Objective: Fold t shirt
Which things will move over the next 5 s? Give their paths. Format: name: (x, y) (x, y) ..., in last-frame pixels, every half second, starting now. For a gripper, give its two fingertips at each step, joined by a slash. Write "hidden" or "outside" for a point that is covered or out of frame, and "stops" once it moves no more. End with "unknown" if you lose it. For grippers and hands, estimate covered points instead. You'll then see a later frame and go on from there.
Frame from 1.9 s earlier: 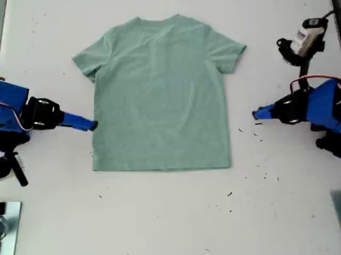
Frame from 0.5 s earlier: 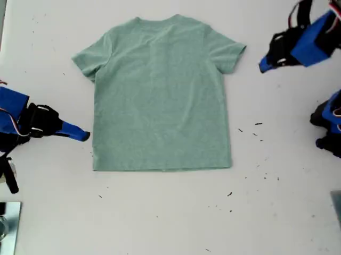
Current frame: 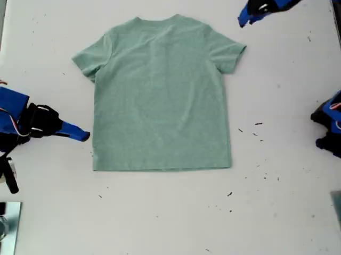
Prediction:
green t-shirt: (160, 94) (160, 94) (160, 94) (168, 89) (173, 89) (170, 90) (166, 92) stops
robot's left gripper: (82, 139)/(82, 139) (81, 141)/(81, 141) (81, 141)/(81, 141) (81, 141)/(81, 141) (81, 142)/(81, 142) (81, 142)/(81, 142) (81, 142)/(81, 142) (81, 141)/(82, 141) (82, 139)/(82, 139) (75, 109)/(75, 109) (59, 35)/(59, 35)
robot's right gripper: (250, 9)/(242, 10) (250, 11)/(221, 17) (247, 38)/(223, 44) (243, 42)/(242, 42) (242, 39)/(241, 39) (205, 34)/(205, 34) (187, 52)/(171, 55) (243, 58)/(230, 60) (275, 103)/(273, 103) (275, 104)/(273, 104) (268, 100)/(267, 100)

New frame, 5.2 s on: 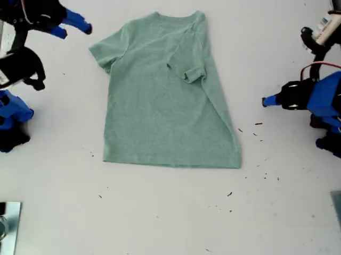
green t-shirt: (166, 92) (166, 92) (163, 91) (163, 91) (168, 97) (168, 97) (168, 97) (168, 97) (168, 97) (169, 97) (175, 98)
robot's left gripper: (65, 30)/(80, 29) (85, 45)/(102, 45) (95, 59)/(101, 59) (110, 36)/(110, 36) (160, 62)/(160, 62) (150, 39)/(160, 41) (97, 89)/(97, 89) (89, 109)/(89, 109) stops
robot's right gripper: (268, 100)/(266, 99) (268, 100)/(266, 99) (268, 100)/(266, 100) (268, 100)/(266, 100) (268, 100)/(266, 100) (268, 100)/(266, 100) (268, 100)/(266, 100) (268, 110)/(266, 110) (250, 117)/(246, 119) (238, 124)/(214, 134) (241, 125)/(240, 126)

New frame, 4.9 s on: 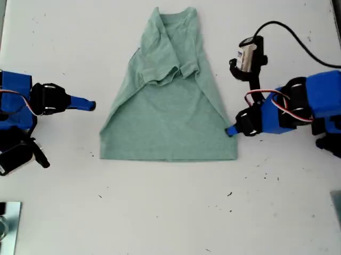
green t-shirt: (170, 96) (189, 104) (184, 104) (176, 104) (178, 104) (178, 104) (178, 104) (178, 104) (178, 104) (175, 104) (170, 104)
robot's left gripper: (89, 108)/(89, 108) (89, 108)/(89, 108) (89, 108)/(89, 108) (89, 108)/(89, 108) (89, 108)/(89, 108) (89, 108)/(89, 108) (80, 139)/(80, 139) (107, 152)/(122, 158) (112, 146)/(128, 151) (121, 145)/(131, 148) (118, 138)/(118, 138)
robot's right gripper: (242, 125)/(234, 128) (252, 125)/(252, 125) (221, 128)/(221, 128) (197, 141)/(177, 149) (239, 116)/(222, 121) (267, 115)/(265, 116) (266, 115)/(265, 115) (266, 115)/(265, 115) (266, 116)/(264, 116) stops

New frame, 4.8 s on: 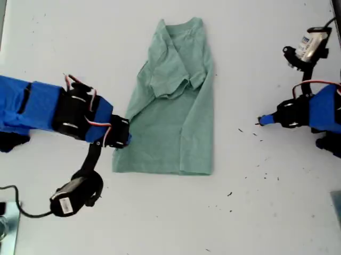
green t-shirt: (170, 104) (170, 104) (173, 102) (175, 100) (175, 100) (175, 100) (175, 100) (175, 100) (175, 100) (175, 104) (168, 125)
robot's left gripper: (119, 142)/(119, 142) (130, 134)/(130, 134) (171, 140)/(181, 145) (163, 129)/(176, 136) (96, 124)/(101, 124) (82, 133)/(82, 133) (107, 134)/(109, 134) (139, 142)/(155, 151) (148, 148)/(164, 156) (151, 159)/(152, 160) (149, 191)/(149, 191)
robot's right gripper: (266, 118)/(264, 119) (266, 118)/(264, 118) (266, 118)/(264, 118) (266, 118)/(264, 118) (266, 118)/(264, 118) (266, 118)/(264, 118) (245, 122)/(243, 123) (215, 139)/(189, 147) (207, 149)/(184, 156) (199, 158)/(197, 159) (199, 174)/(198, 174)

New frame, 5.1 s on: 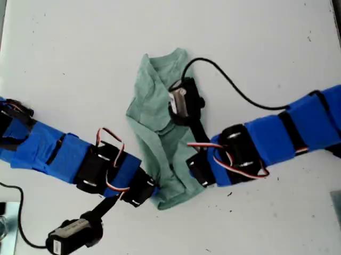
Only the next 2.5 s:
green t-shirt: (167, 127) (168, 94) (164, 85) (160, 80) stops
robot's left gripper: (151, 190)/(151, 190) (155, 93)/(156, 94) (110, 37)/(125, 35) (83, 85)/(87, 83) (89, 110)/(92, 109) (90, 114)/(92, 114)
robot's right gripper: (196, 169)/(195, 170) (184, 77)/(180, 78) (215, 38)/(202, 36) (259, 85)/(251, 83) (265, 108)/(253, 107) (266, 103)/(256, 107)

